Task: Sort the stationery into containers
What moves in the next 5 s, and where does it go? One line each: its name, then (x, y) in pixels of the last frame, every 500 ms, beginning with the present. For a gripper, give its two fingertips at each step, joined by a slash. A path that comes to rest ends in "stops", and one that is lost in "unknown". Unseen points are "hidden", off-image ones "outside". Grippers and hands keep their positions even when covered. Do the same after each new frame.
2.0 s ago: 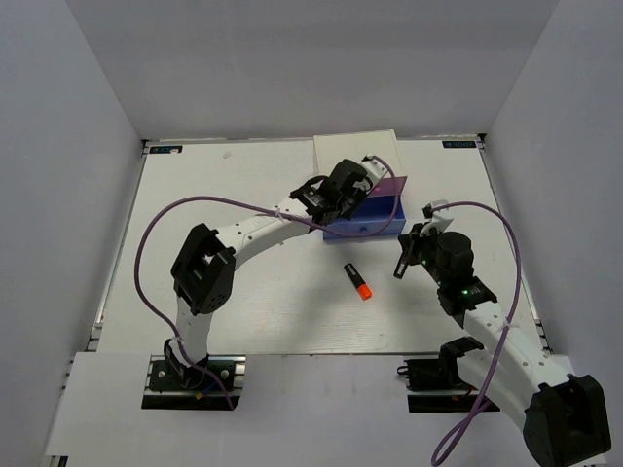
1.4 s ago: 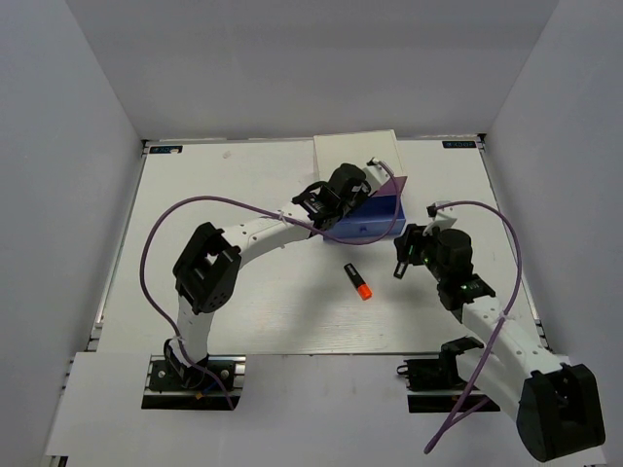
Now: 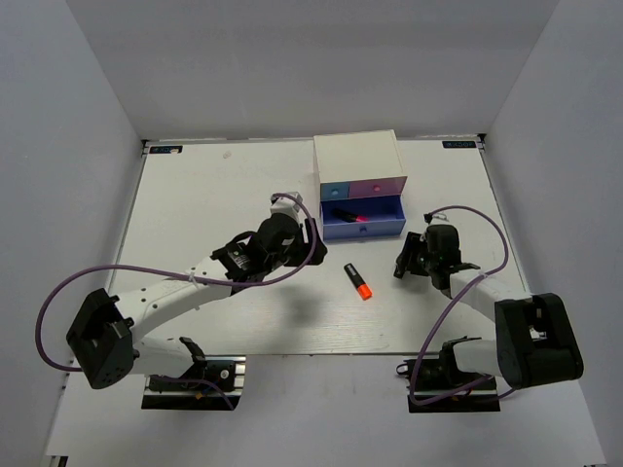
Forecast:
green-capped black highlighter: (403, 261) (402, 259) (399, 257) (395, 251) (378, 228) (372, 196) (368, 213) (377, 217) stops
orange-capped black highlighter: (357, 281) (357, 281) (357, 281) (357, 281) (357, 281) (357, 281) (357, 281) (357, 281) (357, 281) (356, 282) (346, 292)
robot's left gripper: (301, 249)/(326, 249) (311, 262)/(335, 257) (322, 268)/(346, 263) (324, 268)/(348, 264) (323, 269)/(347, 264) (321, 272)/(344, 267) (324, 271)/(348, 267) (333, 270)/(357, 266) (338, 280)/(363, 275) (343, 284)/(363, 279) (343, 291)/(352, 290)
robot's right gripper: (398, 259)/(412, 262) (401, 259)/(408, 261) (402, 250)/(404, 250) (397, 251)/(400, 252) (380, 222)/(383, 222) (374, 191)/(375, 188) (372, 207)/(374, 197) (377, 201)/(378, 199) (386, 207)/(391, 203) (396, 216)/(402, 212) (394, 225)/(412, 217)

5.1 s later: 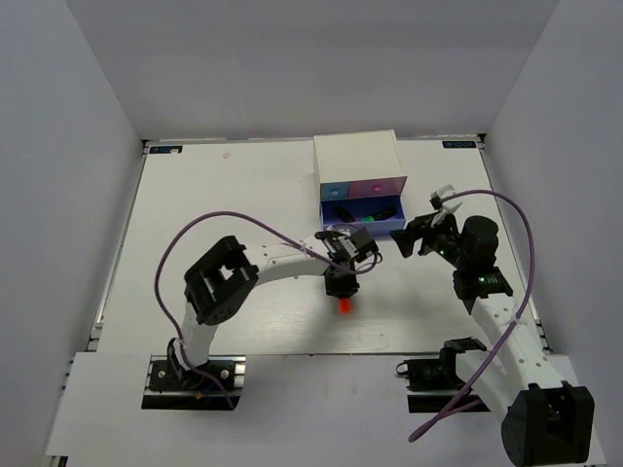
orange-capped black highlighter: (344, 294) (346, 271) hidden hidden hidden (349, 220) (345, 218) hidden hidden hidden hidden
wide blue drawer: (363, 218) (363, 218) (363, 218) (363, 218) (363, 218) (363, 218) (363, 216) (361, 203) (358, 192) stops
robot's left gripper: (339, 294)/(348, 293) (351, 246)/(360, 248) (358, 204)/(365, 211) (347, 199)/(354, 208) (353, 188)/(354, 188) (289, 235)/(317, 240) (274, 255)/(303, 253) stops
robot's right gripper: (391, 230)/(414, 218) (401, 236)/(401, 236) (406, 238)/(406, 238) (406, 241)/(414, 237) (400, 246)/(400, 246) (386, 233)/(386, 233) (380, 227)/(380, 227) (368, 210)/(368, 210) (354, 201)/(354, 201) (351, 205)/(351, 205) (352, 213)/(353, 198)

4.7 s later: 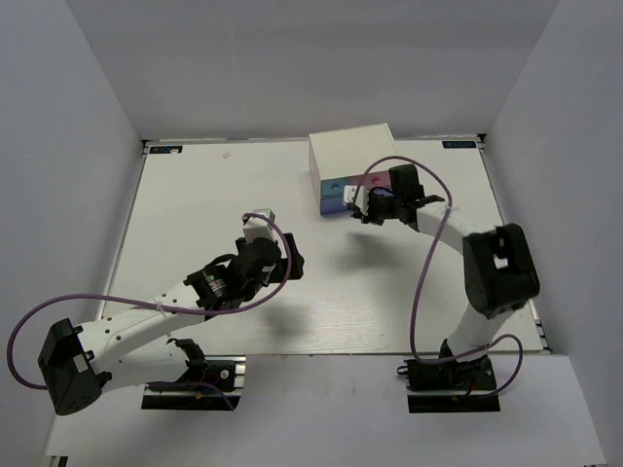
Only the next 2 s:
robot's right gripper: (350, 216)/(350, 212) (357, 209)/(359, 189) (381, 178)/(387, 156) (385, 174)/(386, 161) (386, 174)/(386, 172)

